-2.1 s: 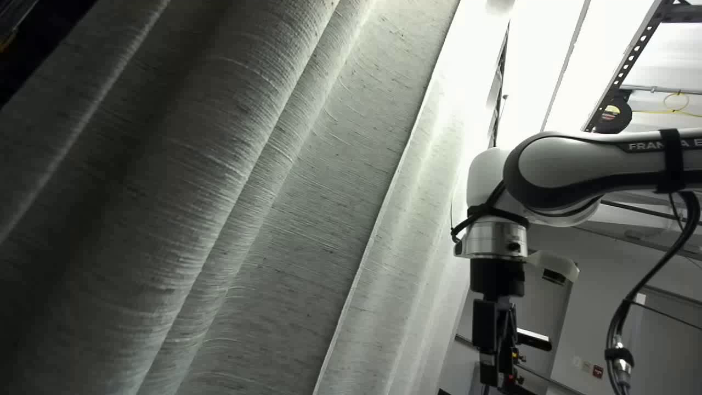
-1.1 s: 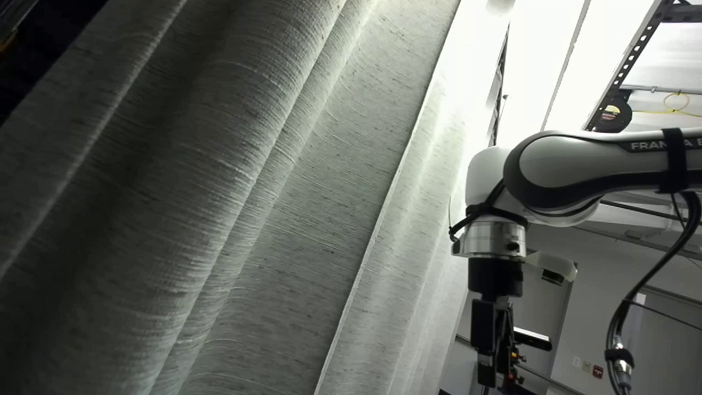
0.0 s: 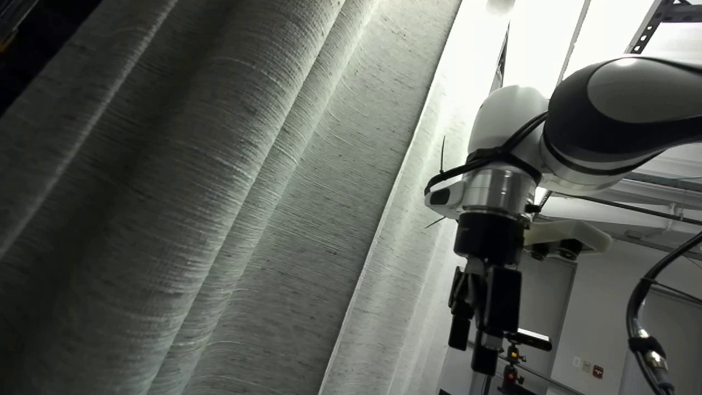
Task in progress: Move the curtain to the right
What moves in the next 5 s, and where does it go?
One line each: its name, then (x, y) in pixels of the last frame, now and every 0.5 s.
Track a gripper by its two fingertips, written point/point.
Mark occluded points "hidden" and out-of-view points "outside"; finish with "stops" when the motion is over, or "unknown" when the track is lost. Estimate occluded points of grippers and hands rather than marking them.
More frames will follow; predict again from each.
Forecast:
black two-finger gripper: (457, 348)/(483, 373) (454, 332)/(517, 374) (456, 328)/(533, 376) (435, 324)/(517, 373) (381, 276)/(443, 287) (311, 194)/(321, 135) (294, 100)/(285, 0) (281, 54)/(270, 0) (257, 58)/(246, 0) (252, 47)/(241, 0) (285, 0)/(272, 0)

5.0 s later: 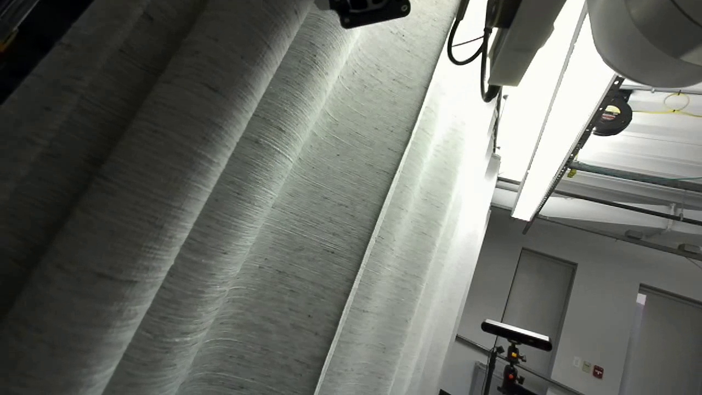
grey fabric curtain: (244, 200) (245, 200) (245, 200) (244, 199) (243, 199) (243, 199) (259, 206) (299, 222) (340, 229) (371, 224) (390, 220)
black two-finger gripper: (285, 0)/(272, 0) (305, 0)/(288, 0) (304, 0)/(288, 0) (301, 0)/(285, 0) (298, 0)/(285, 0) (287, 0)/(281, 0) (286, 12)/(282, 10) (313, 55)/(308, 49) (347, 108)/(342, 104) (369, 135)/(365, 131) (386, 151)/(382, 147)

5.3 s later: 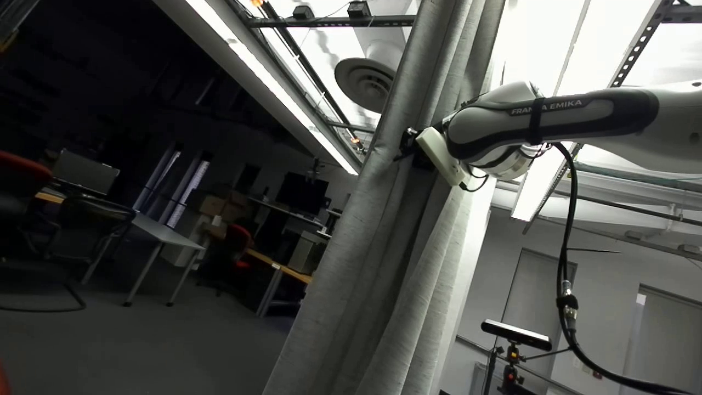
grey fabric curtain: (403, 217) (405, 220) (407, 222) (410, 225) (431, 227) (429, 221) (423, 214) (409, 221) (399, 226) (413, 221) (420, 218)
black two-finger gripper: (397, 161)/(394, 158) (402, 167)/(399, 164) (407, 173)/(404, 169) (413, 179)/(409, 176) (434, 198)/(430, 195) (423, 198)/(420, 195) (408, 195)/(405, 192) (401, 195)/(398, 191) (396, 195)/(393, 191) (404, 197)/(400, 194) (408, 198)/(405, 195)

